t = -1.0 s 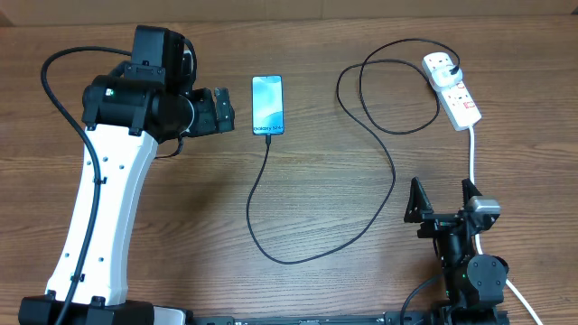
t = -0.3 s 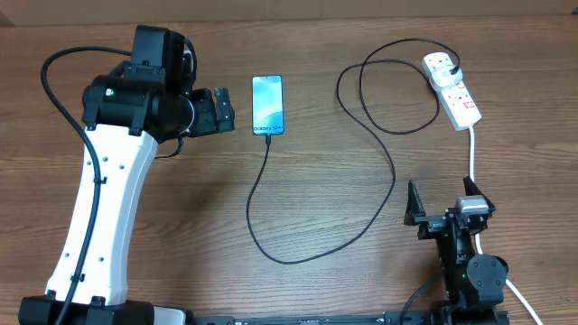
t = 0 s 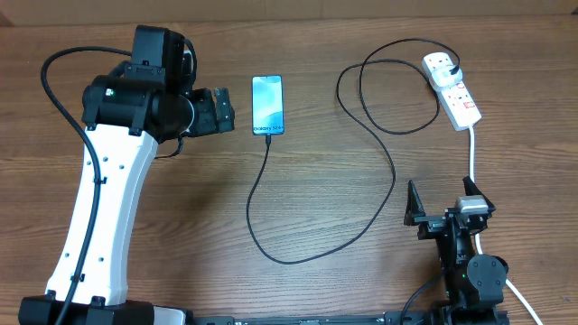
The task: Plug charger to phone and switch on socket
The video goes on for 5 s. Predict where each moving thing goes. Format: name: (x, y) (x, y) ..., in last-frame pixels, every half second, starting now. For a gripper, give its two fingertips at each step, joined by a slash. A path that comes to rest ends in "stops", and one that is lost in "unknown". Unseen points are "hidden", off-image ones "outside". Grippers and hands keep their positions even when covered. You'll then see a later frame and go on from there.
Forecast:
robot's left gripper: (180, 126)/(229, 116) (180, 126)/(229, 116) (181, 122)/(229, 114) (179, 150)/(227, 155) (185, 165)/(231, 175) (174, 173)/(221, 182) (169, 181)/(216, 187) (162, 189)/(208, 192) (153, 190)/(202, 191) (136, 195)/(185, 188) (137, 194)/(187, 189)

